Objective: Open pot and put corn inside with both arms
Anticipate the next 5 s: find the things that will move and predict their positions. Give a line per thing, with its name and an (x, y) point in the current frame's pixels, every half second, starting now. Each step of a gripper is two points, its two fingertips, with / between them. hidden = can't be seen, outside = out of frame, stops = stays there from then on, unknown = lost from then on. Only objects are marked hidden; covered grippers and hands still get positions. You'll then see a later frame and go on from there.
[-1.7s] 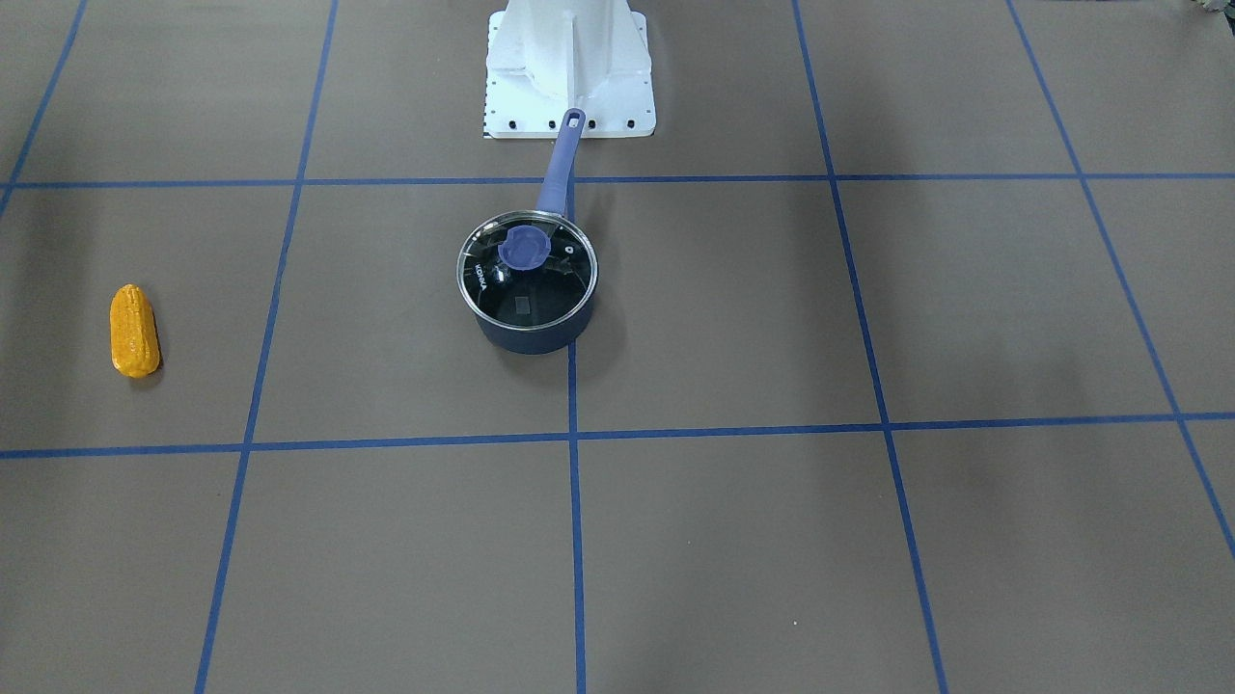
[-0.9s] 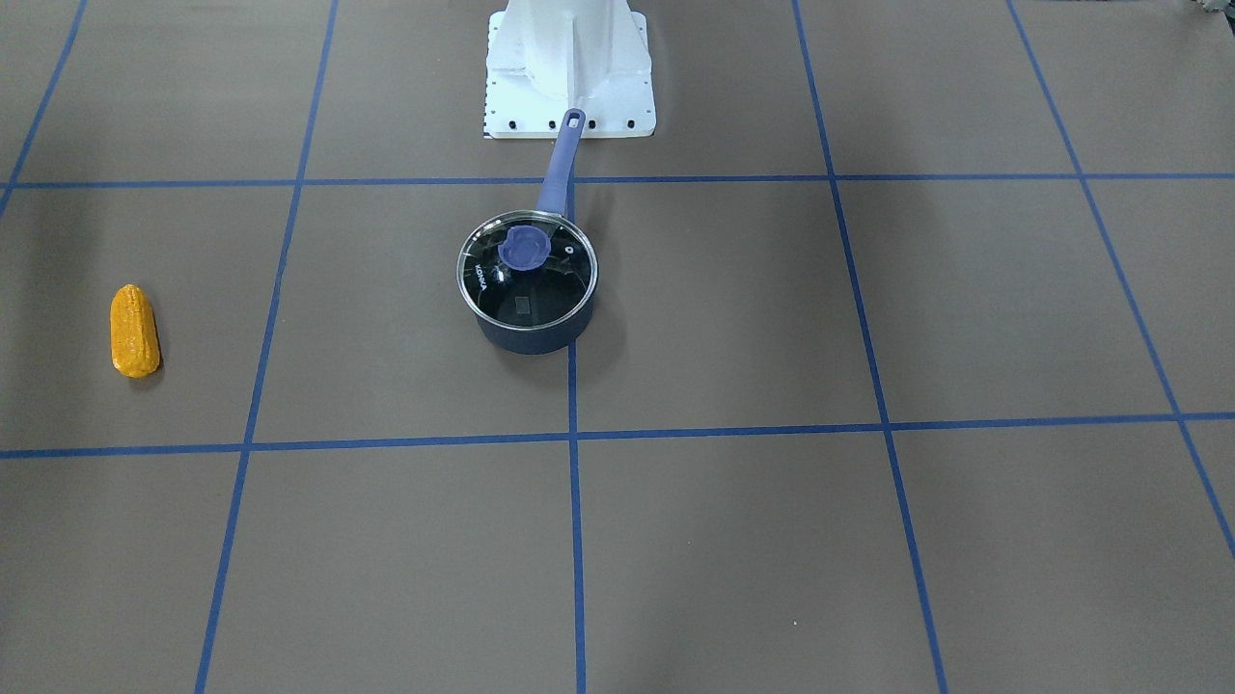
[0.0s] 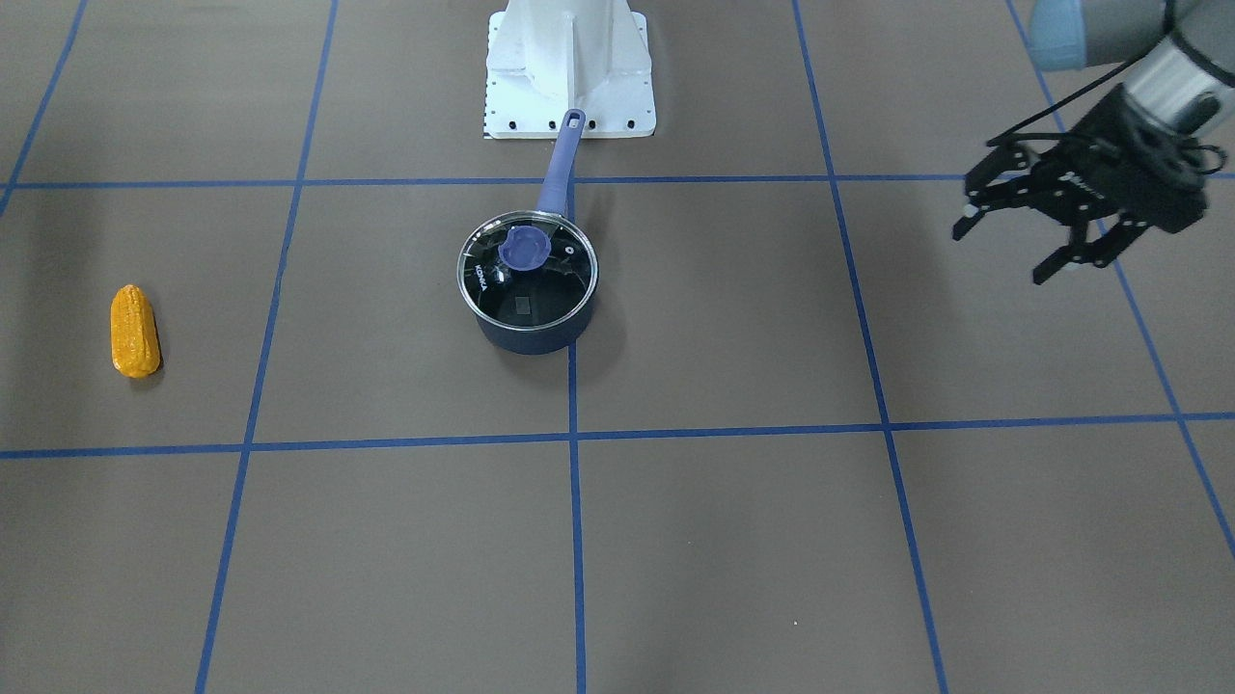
glass lid with blue knob: (527, 268) (527, 268) (527, 268) (527, 268) (527, 268) (527, 268) (572, 252) (645, 227) (797, 225) (917, 250) (977, 274)
robot's left gripper: (1031, 278)/(955, 237) (784, 262)/(710, 227) (629, 252)/(557, 223) (578, 252)/(507, 230) (562, 258)/(494, 240) (555, 265)/(496, 249) (552, 261)/(506, 248) (652, 211)/(607, 193) (843, 226)/(799, 202) (984, 249)/(945, 221) (1015, 285)/(982, 257)

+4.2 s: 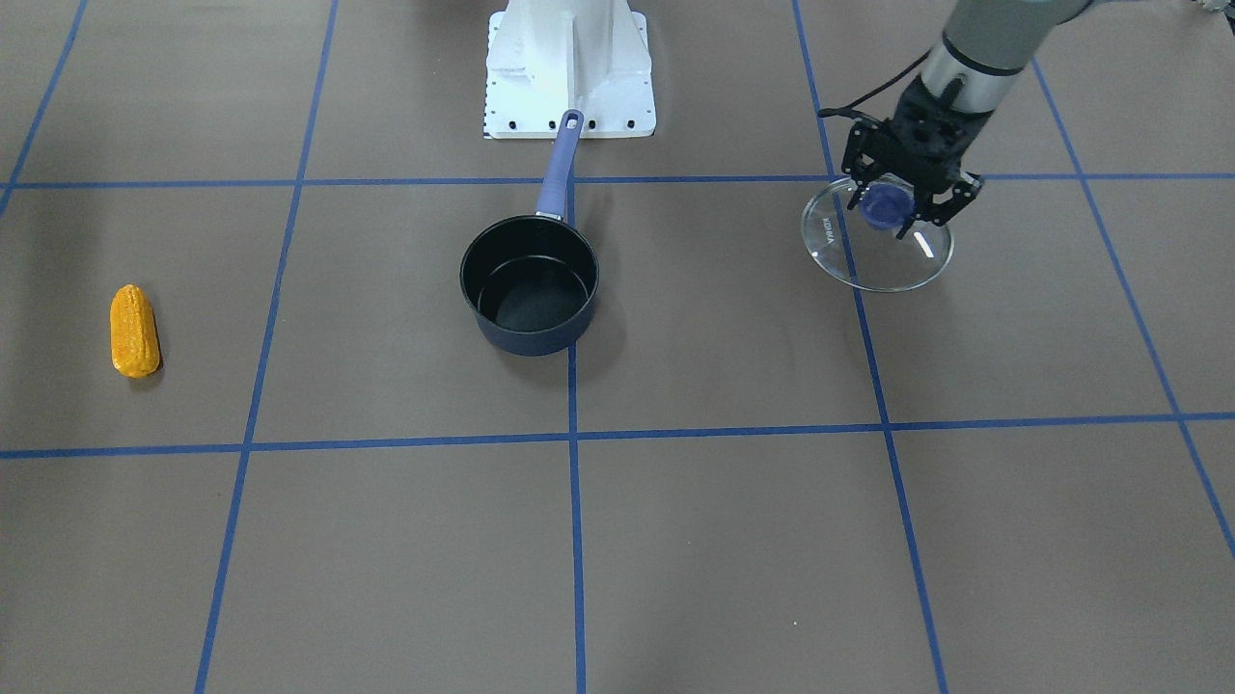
glass lid with blue knob: (878, 233) (937, 258) (990, 280) stops
yellow corn cob: (133, 332) (133, 332) (133, 332) (133, 332) (133, 332) (133, 332) (133, 332) (133, 332) (145, 336) (240, 350) (370, 339)
robot's left gripper: (899, 235)/(857, 209) (1004, 263)/(967, 235) (1013, 287)/(980, 259) (1042, 297)/(989, 255) (1223, 302)/(1145, 268) outside outside outside outside outside outside
robot's right gripper: outside outside outside outside outside (50, 309)/outside (153, 317)/(80, 328) (169, 333)/(117, 344) (202, 349)/(171, 357) (345, 353)/(314, 359) (512, 297)/(480, 301)

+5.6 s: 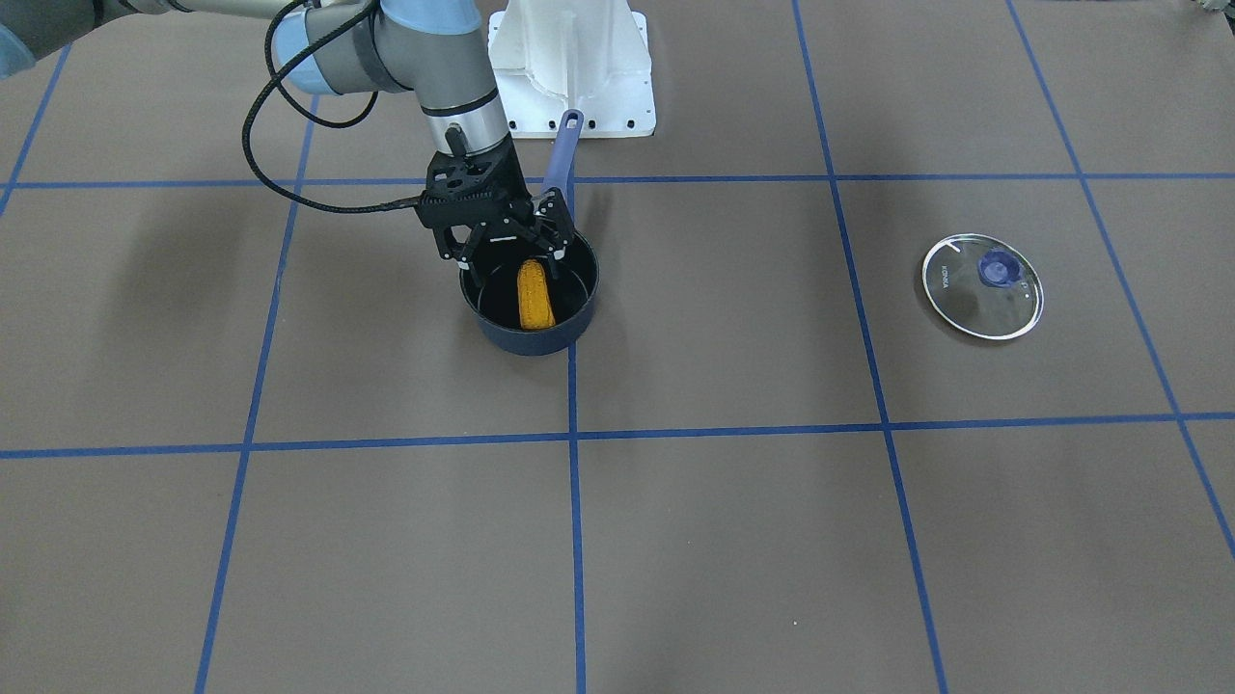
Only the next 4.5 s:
robot's right gripper: (554, 281)/(489, 287) (406, 352)/(322, 359) (45, 420)/outside outside outside outside outside outside stops

